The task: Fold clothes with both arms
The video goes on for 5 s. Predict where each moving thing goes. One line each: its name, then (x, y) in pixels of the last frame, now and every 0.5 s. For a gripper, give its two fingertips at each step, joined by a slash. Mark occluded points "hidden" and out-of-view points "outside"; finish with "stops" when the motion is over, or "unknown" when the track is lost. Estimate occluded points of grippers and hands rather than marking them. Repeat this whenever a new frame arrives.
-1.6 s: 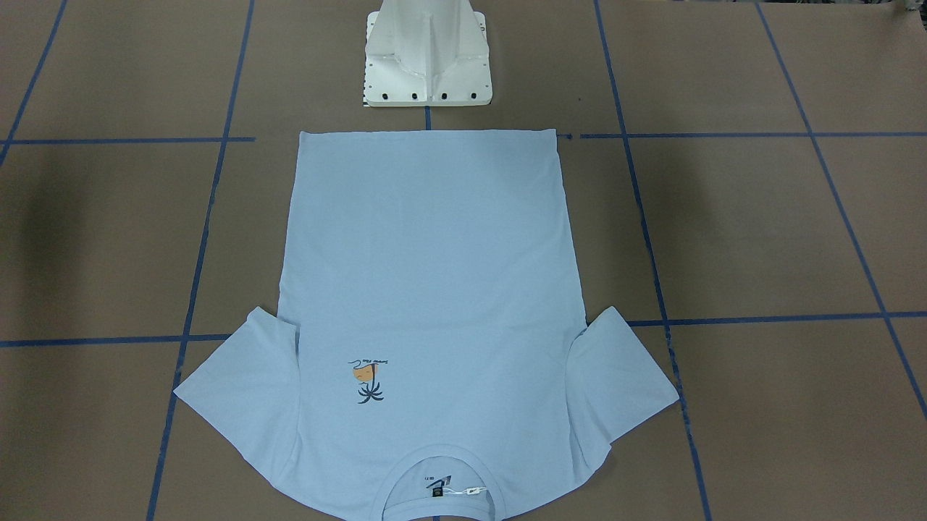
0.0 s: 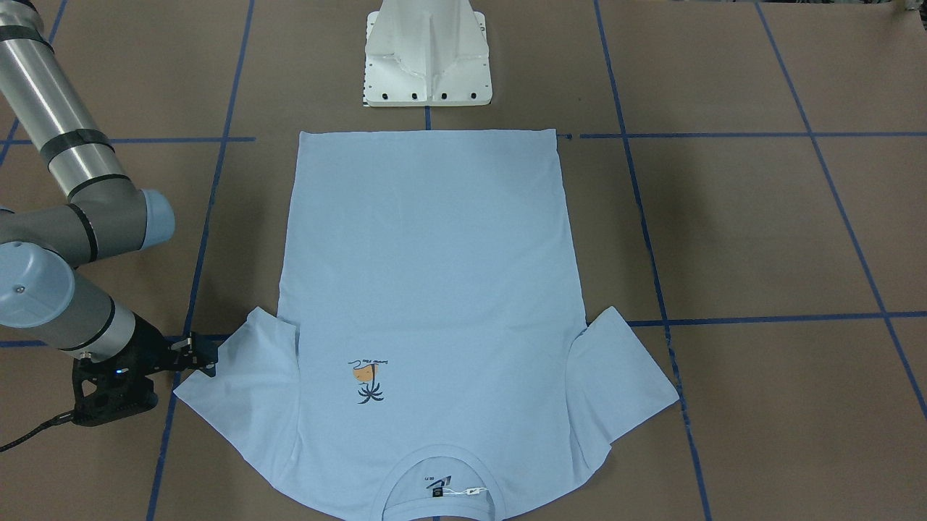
robot's left gripper: outside outside outside outside outside outside outside outside (887, 326)/(829, 321) (748, 372)/(696, 374) (697, 387)/(649, 390)
robot's right gripper: (212, 372)/(155, 389) (214, 390)/(157, 405) (209, 390)/(165, 401) (201, 391)/(187, 395) (214, 387)/(213, 387) (295, 378)/(294, 379) (381, 391)/(376, 393) (405, 389)/(358, 402) (370, 339)/(310, 345) (286, 298)/(226, 301) (278, 289)/(218, 292)

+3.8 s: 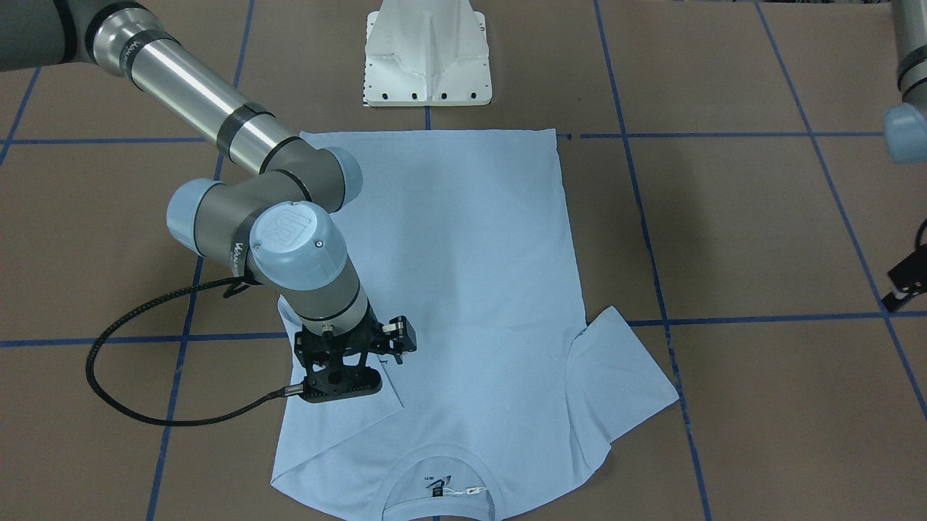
robot's left gripper: outside/(891, 305) (785, 355)/(732, 355) (708, 386)/(658, 388) (688, 389)/(644, 391) (681, 394)/(654, 395) (668, 395)/(665, 396) (650, 395)/(649, 395) (560, 378)/(559, 378) (495, 387)/(494, 388) (523, 393)/(490, 400) (551, 336)/(499, 340)
robot's right gripper: (399, 362)/(340, 372) (305, 308)/(245, 310) (278, 290)/(218, 292) (280, 289)/(220, 292) (282, 288)/(223, 291) (283, 288)/(224, 291) (284, 288)/(224, 291) (282, 288)/(223, 290) (283, 287)/(224, 290) (284, 287)/(226, 289) (286, 277)/(231, 281)

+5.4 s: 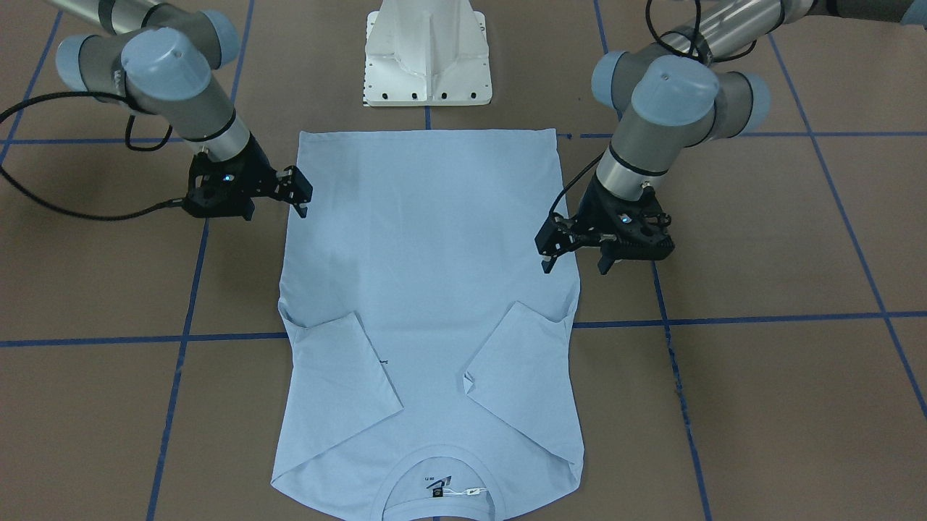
robot's left gripper: (595, 275)/(544, 274) (621, 241)/(570, 238) (619, 232)/(567, 227) (618, 226)/(566, 221) (618, 227)/(566, 221) (616, 208)/(568, 207) (580, 151)/(539, 156) (564, 131)/(527, 140) (562, 133)/(532, 141) (552, 136)/(540, 140) (541, 118)/(541, 119)
robot's right gripper: (302, 220)/(252, 223) (326, 151)/(281, 152) (329, 140)/(285, 141) (322, 146)/(289, 146) (307, 146)/(306, 146) (311, 134)/(309, 134) (312, 126)/(311, 126) (316, 124)/(315, 124) (316, 124)/(315, 124) (314, 125)/(313, 125) (309, 119)/(308, 119)

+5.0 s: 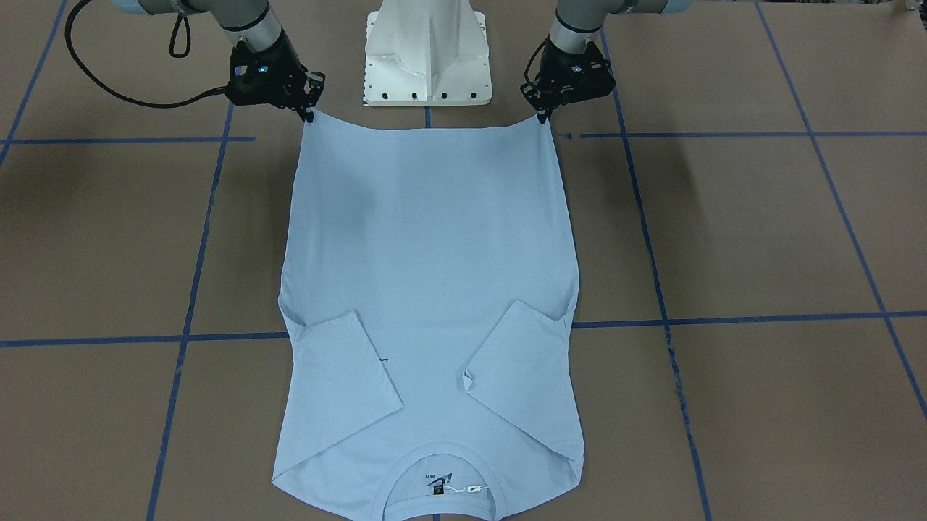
light blue t-shirt: (429, 324) (411, 253) (407, 253) (406, 265) (404, 277) (405, 286) (406, 295) (407, 303) stops
robot's left gripper: (541, 121)/(541, 121) (538, 77)/(538, 77) (523, 31)/(523, 31) (526, 70)/(526, 69) (547, 142)/(546, 142) (564, 215)/(563, 215) (572, 295)/(571, 295) (573, 340)/(572, 340) (575, 354)/(574, 354) (570, 355)/(569, 355) (585, 352)/(548, 360)
robot's right gripper: (310, 121)/(309, 121) (287, 61)/(286, 61) (281, 30)/(280, 30) (271, 92)/(270, 92) (260, 201)/(259, 201) (259, 267)/(257, 267) (251, 327)/(249, 327) (254, 357)/(253, 356) (243, 367)/(241, 367) (247, 367)/(246, 366) (258, 367)/(232, 363)

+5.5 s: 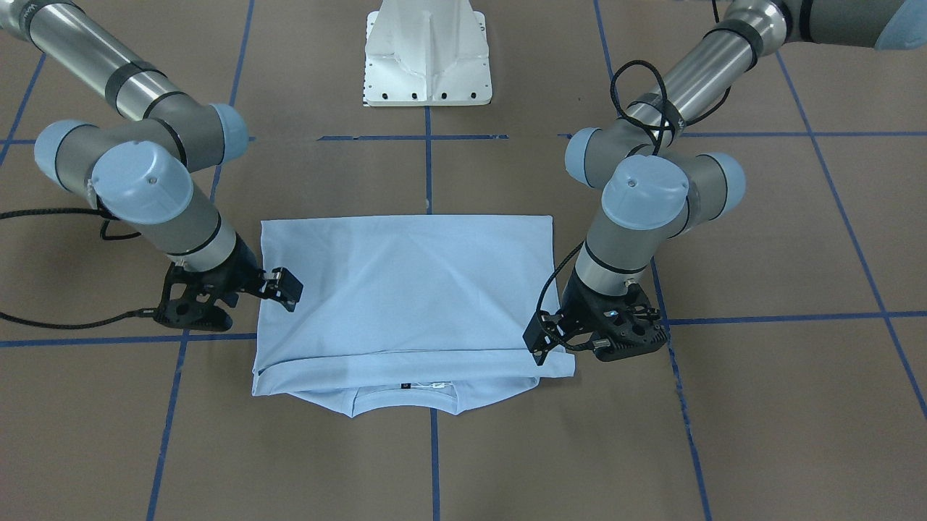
light blue t-shirt: (407, 308) (407, 308) (407, 308) (407, 308) (407, 308) (402, 299) (374, 250) (351, 207) (346, 190) stops
robot's left gripper: (590, 349)/(539, 359) (586, 347)/(534, 357) (586, 347)/(535, 356) (585, 346)/(533, 356) (583, 344)/(531, 353) (582, 343)/(530, 352) (585, 344)/(533, 353) (586, 339)/(534, 348) (582, 324)/(531, 331) (542, 245)/(501, 256) (511, 178)/(476, 194)
robot's right gripper: (292, 308)/(238, 304) (297, 238)/(248, 236) (298, 226)/(250, 225) (296, 229)/(249, 227) (288, 232)/(256, 230) (270, 222)/(269, 221) (279, 157)/(278, 157) (283, 76)/(283, 76) (301, 60)/(279, 63) (309, 100)/(264, 105) (302, 132)/(255, 135)

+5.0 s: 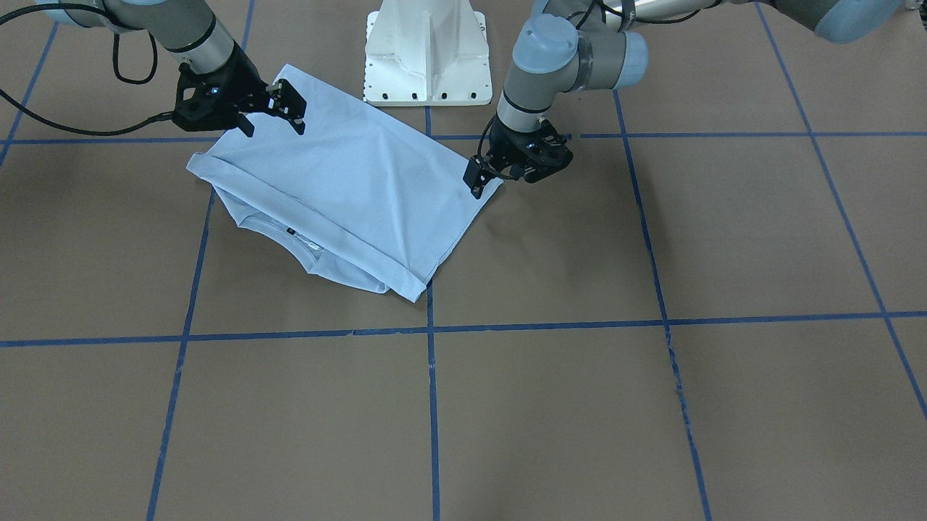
light blue t-shirt: (346, 190) (346, 190) (346, 190) (346, 190) (357, 200) (368, 211) (381, 223) (402, 252) (424, 282) (429, 293) (430, 298)
robot's left gripper: (512, 181)/(476, 198) (508, 163)/(473, 180) (507, 168)/(474, 185) (501, 175)/(479, 186) (491, 183)/(489, 184) (506, 207)/(506, 207) (523, 264)/(522, 264) (543, 325)/(543, 325) (545, 385)/(545, 385) (518, 418)/(517, 419) (573, 430)/(533, 435)
robot's right gripper: (301, 131)/(255, 134) (302, 140)/(255, 142) (301, 145)/(254, 147) (301, 146)/(254, 147) (300, 146)/(253, 148) (300, 145)/(253, 147) (299, 145)/(252, 147) (299, 146)/(253, 147) (300, 147)/(253, 148) (300, 147)/(253, 148) (308, 151)/(260, 153)

